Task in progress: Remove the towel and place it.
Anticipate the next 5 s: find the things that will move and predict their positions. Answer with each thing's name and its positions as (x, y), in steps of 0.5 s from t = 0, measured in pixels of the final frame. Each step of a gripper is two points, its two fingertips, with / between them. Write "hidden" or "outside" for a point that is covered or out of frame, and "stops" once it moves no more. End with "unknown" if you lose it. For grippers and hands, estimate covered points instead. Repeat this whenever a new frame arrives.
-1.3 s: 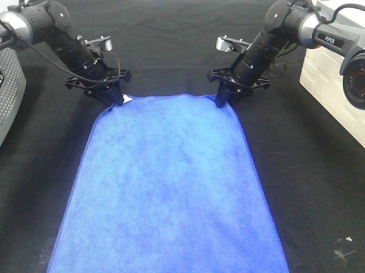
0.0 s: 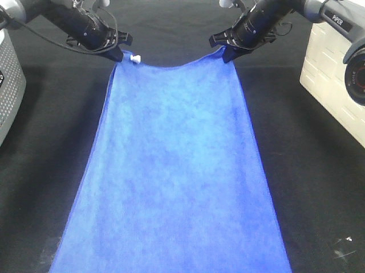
blue towel: (171, 183) (172, 173) (172, 171) (170, 169) (169, 170) (169, 174) (169, 176) stops
left gripper: (119, 61)/(123, 58) (118, 44)/(122, 41) (119, 43)/(124, 39) (124, 41)/(128, 36) (128, 50)/(131, 45) (128, 60)/(131, 56) (125, 66)/(132, 60) (120, 60)/(132, 56) (89, 33)/(111, 38) (39, 14)/(79, 23) outside
right gripper: (224, 59)/(226, 63) (224, 39)/(227, 43) (223, 38)/(227, 42) (222, 41)/(226, 45) (220, 47)/(224, 51) (219, 56)/(223, 60) (215, 65)/(222, 69) (213, 70)/(229, 71) (218, 66)/(244, 64) outside outside

